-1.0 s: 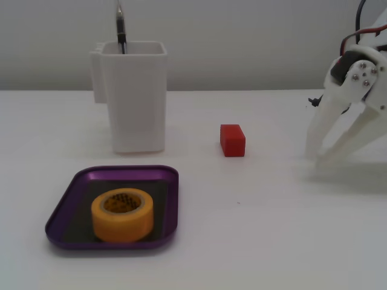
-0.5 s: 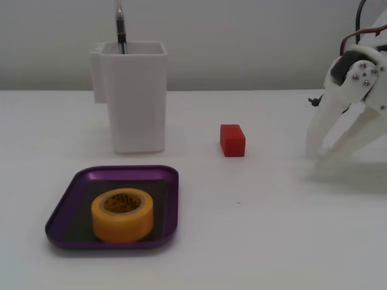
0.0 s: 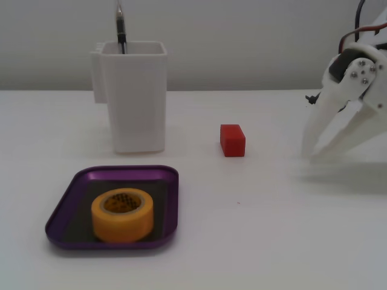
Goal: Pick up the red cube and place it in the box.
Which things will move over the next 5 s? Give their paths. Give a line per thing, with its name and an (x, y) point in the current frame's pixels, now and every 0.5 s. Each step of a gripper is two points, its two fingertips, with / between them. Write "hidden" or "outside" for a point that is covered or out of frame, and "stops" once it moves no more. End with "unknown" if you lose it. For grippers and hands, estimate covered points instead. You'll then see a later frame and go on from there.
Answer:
red cube: (233, 140) (233, 140) (233, 140) (236, 131) (241, 116) (247, 100) (265, 102) (203, 138) (145, 152) (123, 167) (111, 176)
white robot gripper: (305, 156)/(311, 161) (279, 74)/(284, 86) (230, 100)/(263, 113) (215, 109)/(255, 121) (223, 107)/(256, 117) (231, 105)/(258, 112) (238, 105)/(282, 110) (179, 142)/(219, 148) (129, 150)/(162, 163) (119, 152)/(154, 166) (123, 132)/(160, 146)

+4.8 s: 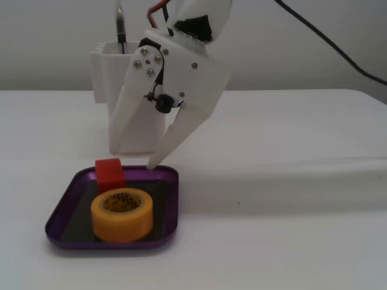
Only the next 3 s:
white robot gripper: (113, 153)/(149, 168) (138, 101)/(178, 114) outside outside outside (311, 161)/(320, 169) (313, 161)/(319, 169)

